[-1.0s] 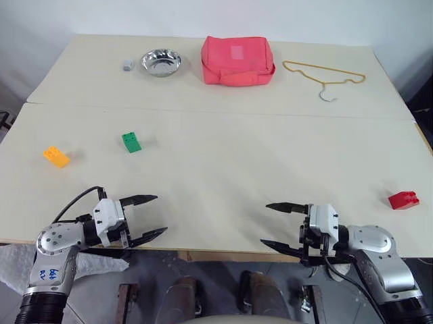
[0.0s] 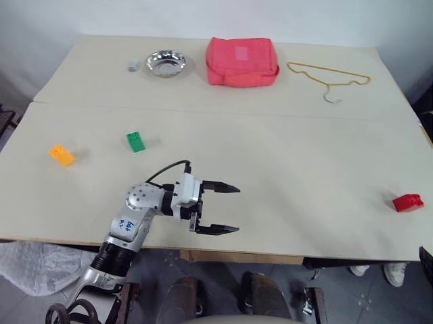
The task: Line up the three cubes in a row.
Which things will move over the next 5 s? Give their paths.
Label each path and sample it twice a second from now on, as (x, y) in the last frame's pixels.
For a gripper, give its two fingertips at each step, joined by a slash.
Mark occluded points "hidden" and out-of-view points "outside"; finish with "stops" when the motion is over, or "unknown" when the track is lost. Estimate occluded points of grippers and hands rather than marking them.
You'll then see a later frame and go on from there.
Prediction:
red toy block: (408, 203) (410, 204) (405, 202) (361, 191) (256, 178) (261, 177) (263, 175) (266, 176) (269, 177) stops
green toy block: (135, 142) (137, 142) (137, 142) (134, 143) (139, 141) (135, 142) (129, 144) (135, 142) (137, 142) (144, 138) (152, 135)
left gripper: (241, 191)/(239, 229) (235, 192)/(236, 228) (231, 190)/(233, 227) (218, 185)/(222, 219) (183, 181)/(196, 210) (181, 180)/(194, 210) (170, 178)/(185, 206) (89, 208)/(122, 213) (112, 153)/(145, 148) (125, 146)/(151, 144) (139, 139)/(157, 139)
right gripper: (432, 233)/(420, 247) (424, 213)/(410, 219) (410, 197)/(396, 200) (362, 182)/(350, 189) (249, 170)/(251, 184) (254, 169)/(256, 183) (261, 160)/(264, 188) (294, 167)/(292, 198) (291, 158)/(286, 188) (289, 159)/(283, 189) (287, 160)/(280, 190)

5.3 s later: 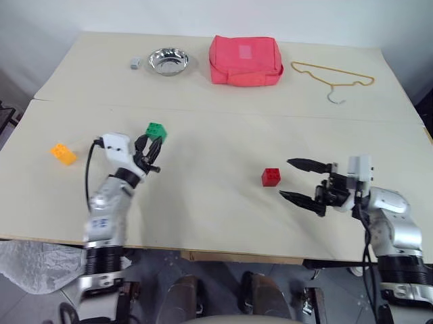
green toy block: (156, 133) (201, 158) (229, 179) (226, 178) (224, 176) stops
yellow toy block: (63, 154) (61, 155) (63, 155) (63, 154) (63, 154) (64, 153) (62, 155) (68, 152) (86, 144) (118, 129) (150, 150)
left gripper: (147, 134)/(161, 136) (195, 153)/(200, 164) (212, 172)/(213, 185) (140, 176)/(154, 182) (68, 180)/(95, 179) (8, 195)/(44, 184) (35, 170)/(65, 161) (57, 157)/(82, 149) (75, 146)/(96, 142) (108, 128)/(124, 131) (143, 145)/(153, 154)
right gripper: (286, 161)/(279, 191) (310, 165)/(299, 195) (313, 171)/(301, 201) (292, 166)/(284, 199) (272, 162)/(266, 196) (259, 161)/(257, 197) (259, 165)/(257, 200) (261, 167)/(259, 201) (267, 168)/(263, 202) (279, 171)/(273, 205) (290, 174)/(282, 206)

